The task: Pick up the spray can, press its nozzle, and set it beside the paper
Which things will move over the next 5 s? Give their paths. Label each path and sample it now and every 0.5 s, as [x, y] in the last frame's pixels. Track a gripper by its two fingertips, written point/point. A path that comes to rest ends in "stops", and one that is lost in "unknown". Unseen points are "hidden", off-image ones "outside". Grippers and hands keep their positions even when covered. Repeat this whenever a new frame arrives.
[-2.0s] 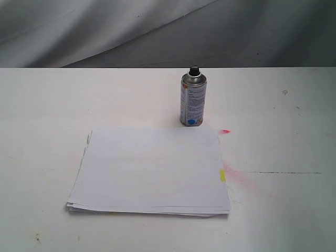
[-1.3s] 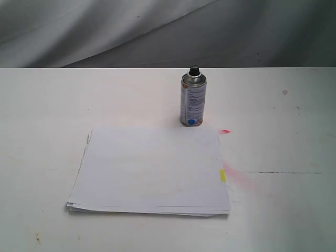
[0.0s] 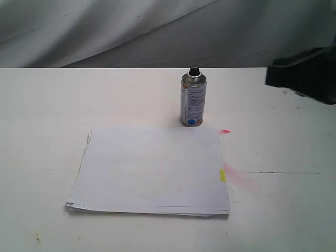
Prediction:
silver spray can: [193, 98] [193, 98] [193, 98] [193, 98] [193, 98] [193, 98] [193, 98] [196, 97] [193, 78] [180, 78] [166, 83]
robot's right gripper: [277, 70]/[277, 70] [225, 100]/[225, 100] [208, 117]/[219, 114] [196, 123]/[231, 112] [184, 115]/[217, 106] [177, 110]/[208, 103] [178, 107]/[207, 100] [182, 107]/[203, 101] [181, 94]/[203, 87] [187, 80]/[208, 63] [161, 99]/[174, 71]

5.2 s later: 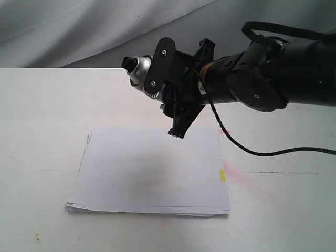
silver spray can: [160, 86] [174, 112] [180, 139] [182, 135] [184, 131] stops
robot's left gripper: outside outside outside outside outside outside outside outside [13, 12]/[13, 12] [55, 63]/[55, 63] [108, 130]/[108, 130]
robot's right gripper: [169, 108]/[179, 79] [197, 113]/[204, 83] [195, 154]/[195, 123] [200, 148]/[199, 117] [200, 145]/[199, 114] stops

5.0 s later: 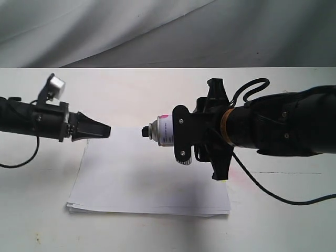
silver spray can: [184, 131] [184, 131] [184, 131] [183, 131] [183, 131] [184, 131] [186, 131] [191, 132] [194, 132] [196, 131] [194, 128]
robot's left gripper: [108, 130]/[108, 130] [121, 130]/[121, 130] [120, 130]/[120, 130] [134, 136]/[134, 136] [138, 136]/[138, 136] [138, 131]/[138, 131] [145, 132]/[145, 132] [149, 133]/[149, 133] [153, 133]/[153, 133] [155, 133]/[155, 133] [157, 131]/[157, 131]
robot's right gripper: [200, 144]/[199, 113] [200, 144]/[198, 113] [198, 145]/[196, 114] [198, 145]/[196, 114] [198, 145]/[196, 114] [198, 145]/[196, 114] [201, 145]/[199, 114] [204, 146]/[203, 115] [207, 145]/[206, 115] stops

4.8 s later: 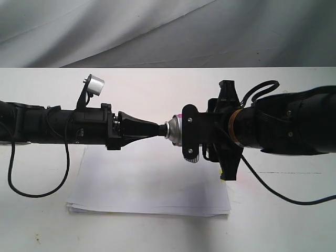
silver spray can: [198, 131] [188, 124] [177, 117] [210, 78] [195, 51] [198, 54] [191, 64] [189, 81] [189, 90] [189, 93] [191, 96]
robot's left gripper: [157, 130]/[157, 130] [158, 125]/[158, 125] [130, 80]/[130, 80] [26, 57]/[26, 57] [31, 115]/[31, 115] stops
robot's right gripper: [208, 146]/[208, 115] [206, 146]/[206, 116] [185, 135]/[193, 104] [185, 99]/[210, 74] [172, 77]/[203, 64] [178, 68]/[203, 59] [175, 73]/[198, 66] [175, 91]/[195, 84] [175, 98]/[196, 92] [176, 102]/[196, 95] [177, 102]/[197, 95]

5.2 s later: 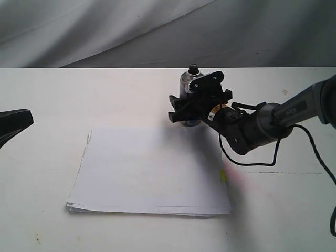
robot's left gripper: [29, 115]/[29, 115] [34, 108]/[34, 108] [2, 26]/[2, 26] outside outside [34, 45]/[34, 45] [38, 47]/[38, 47] outside outside outside outside
robot's right gripper: [175, 101]/[198, 92] [177, 42]/[210, 32] outside outside outside outside stops

